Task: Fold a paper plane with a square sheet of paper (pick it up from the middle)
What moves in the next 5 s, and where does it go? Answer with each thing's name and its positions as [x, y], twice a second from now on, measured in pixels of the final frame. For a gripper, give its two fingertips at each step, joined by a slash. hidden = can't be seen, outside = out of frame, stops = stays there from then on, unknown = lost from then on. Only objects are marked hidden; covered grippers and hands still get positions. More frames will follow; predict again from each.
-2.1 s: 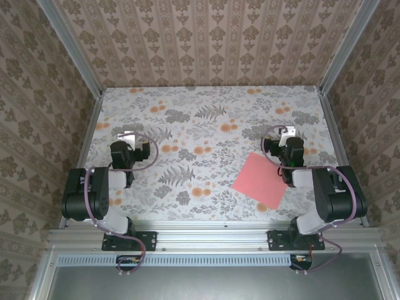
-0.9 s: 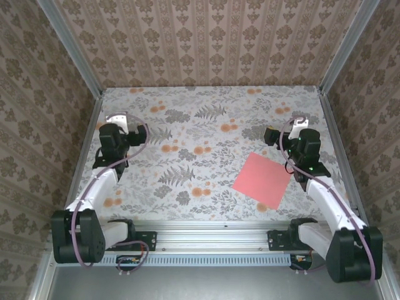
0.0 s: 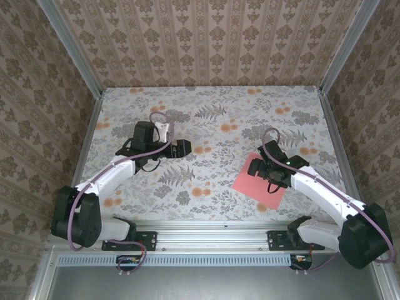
pink square paper sheet: [262, 179] [262, 179] [261, 179] [243, 168] [225, 159] [220, 157] stops
robot's left gripper: [176, 148]/[191, 147] [182, 153]/[197, 153] [182, 155]/[196, 154] [181, 158]/[195, 157] [164, 158]/[179, 155] [162, 163]/[178, 159] [162, 165]/[177, 161] [161, 164]/[176, 160] [161, 164]/[176, 161] [161, 165]/[177, 161] [161, 168]/[177, 163]
robot's right gripper: [254, 170]/[276, 178] [254, 173]/[275, 182] [251, 175]/[272, 184] [236, 167]/[257, 171] [213, 159]/[233, 159] [209, 154]/[230, 153] [210, 157]/[230, 156] [208, 156]/[228, 156] stops

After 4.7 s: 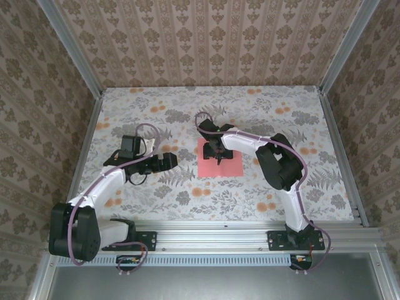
pink square paper sheet: [220, 157] [221, 157] [221, 157] [212, 155] [210, 157] [209, 159] stops
robot's left gripper: [161, 166]/[177, 162] [161, 168]/[176, 164] [161, 169]/[177, 165] [159, 165]/[175, 161] [156, 155]/[173, 152] [170, 156]/[185, 152] [182, 161]/[196, 158] [191, 164]/[203, 162] [194, 165]/[206, 164] stops
robot's right gripper: [210, 156]/[225, 156] [213, 156]/[225, 156] [215, 156]/[222, 156] [207, 153]/[212, 154] [196, 143]/[200, 145] [210, 157]/[214, 159] [213, 160]/[217, 163] [212, 160]/[218, 163] [212, 160]/[217, 163] [211, 159]/[216, 163] [212, 157]/[219, 161]

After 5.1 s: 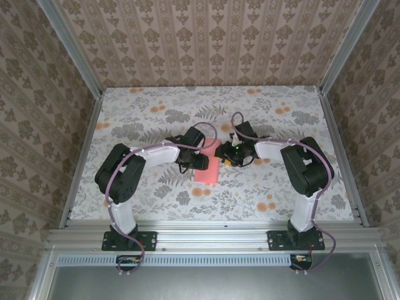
robot's left gripper: [193, 165]/[204, 166] [194, 165]/[203, 166] [194, 165]/[204, 166] [194, 165]/[204, 165] [193, 166]/[202, 165] [191, 165]/[200, 164] [192, 162]/[201, 161] [190, 163]/[199, 162] [188, 162]/[197, 160] stops
robot's right gripper: [215, 157]/[222, 161] [216, 158]/[221, 162] [213, 159]/[217, 162] [211, 159]/[215, 162] [211, 160]/[216, 162] [211, 161]/[216, 163] [209, 159]/[214, 161] stops

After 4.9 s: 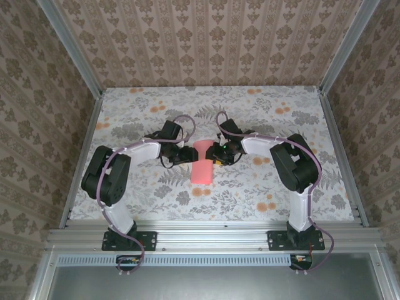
robot's left gripper: [187, 161]/[196, 159] [182, 157]/[191, 155] [178, 157]/[188, 155] [178, 158]/[188, 156] [180, 157]/[189, 155] [186, 158]/[193, 157] [190, 161]/[195, 160] [193, 162]/[196, 161] stops

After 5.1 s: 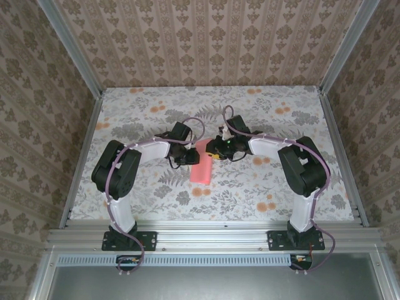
robot's right gripper: [205, 152]/[209, 155] [206, 158]/[209, 161] [208, 160]/[211, 161] [204, 161]/[206, 162] [208, 168]/[210, 169] [207, 166]/[209, 167] [203, 173]/[205, 173] [205, 178]/[207, 179] [205, 180]/[207, 181] [202, 178]/[204, 179] [206, 185]/[209, 186]

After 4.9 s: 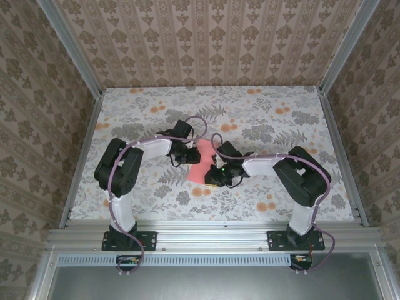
robot's right gripper: [205, 184]/[208, 185] [211, 180]/[213, 181] [207, 161]/[209, 162] [214, 160]/[216, 162] [209, 151]/[211, 152] [210, 151]/[212, 152] [215, 149]/[217, 150] [214, 146]/[216, 147] [212, 144]/[214, 145] [219, 140]/[221, 141] [209, 151]/[211, 152]

